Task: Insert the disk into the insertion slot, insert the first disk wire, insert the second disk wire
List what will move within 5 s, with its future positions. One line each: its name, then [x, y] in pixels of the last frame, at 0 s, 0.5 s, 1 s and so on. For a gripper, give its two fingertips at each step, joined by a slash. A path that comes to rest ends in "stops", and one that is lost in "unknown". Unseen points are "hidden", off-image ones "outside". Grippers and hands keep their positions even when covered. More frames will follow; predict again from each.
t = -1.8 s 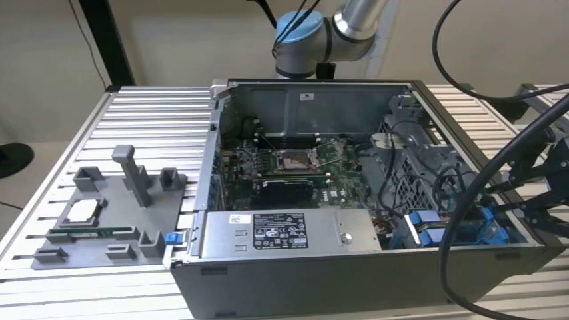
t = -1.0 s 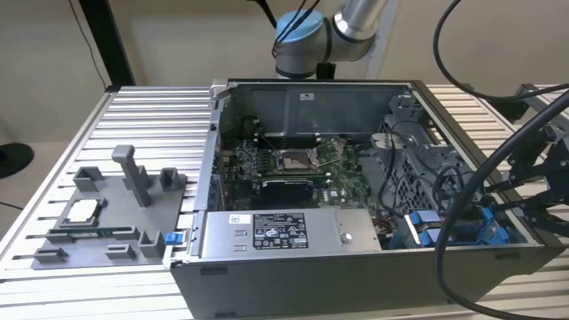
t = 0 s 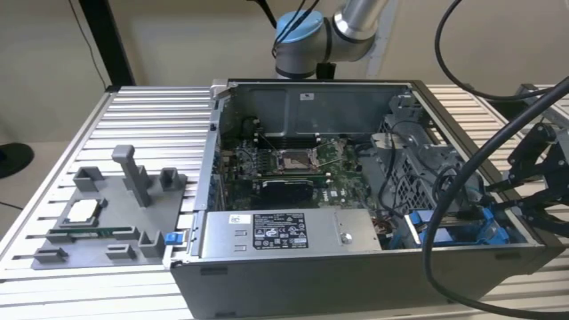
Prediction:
gripper: [494, 164]/[513, 227] [494, 164]/[513, 227] [494, 164]/[513, 227] [494, 164]/[513, 227] [494, 162]/[512, 225] [495, 163]/[512, 226] [494, 163]/[511, 226] [493, 196]/[493, 196] [493, 196]/[493, 196] [499, 188]/[499, 188] [496, 182]/[496, 182]

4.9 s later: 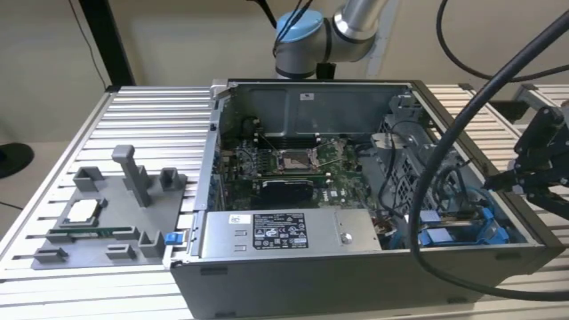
black disk cable: [453, 172] [448, 169] [442, 167] [439, 169] [439, 172] [438, 174] [438, 176] [438, 176] stops
gripper: [498, 182]/[498, 182] [488, 180]/[488, 180] [472, 181]/[472, 181] [467, 185]/[467, 185] [465, 192]/[465, 192] [462, 195]/[462, 195] [461, 195]/[461, 195] [466, 195]/[466, 195] [472, 195]/[472, 195] [469, 198]/[469, 198] [464, 199]/[464, 199]

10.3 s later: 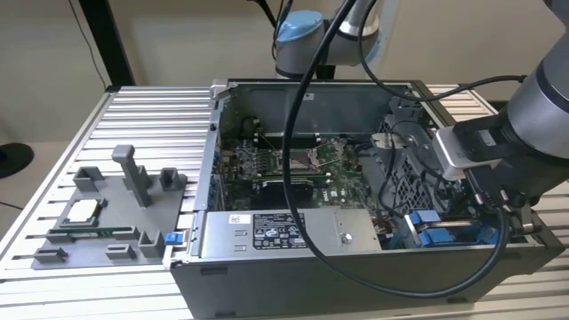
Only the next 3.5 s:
gripper: [462, 205]/[462, 205] [462, 205]/[462, 205] [461, 206]/[461, 206] [459, 209]/[459, 209] [450, 177]/[479, 236] [456, 166]/[487, 227] [464, 155]/[497, 216] [466, 152]/[499, 213]

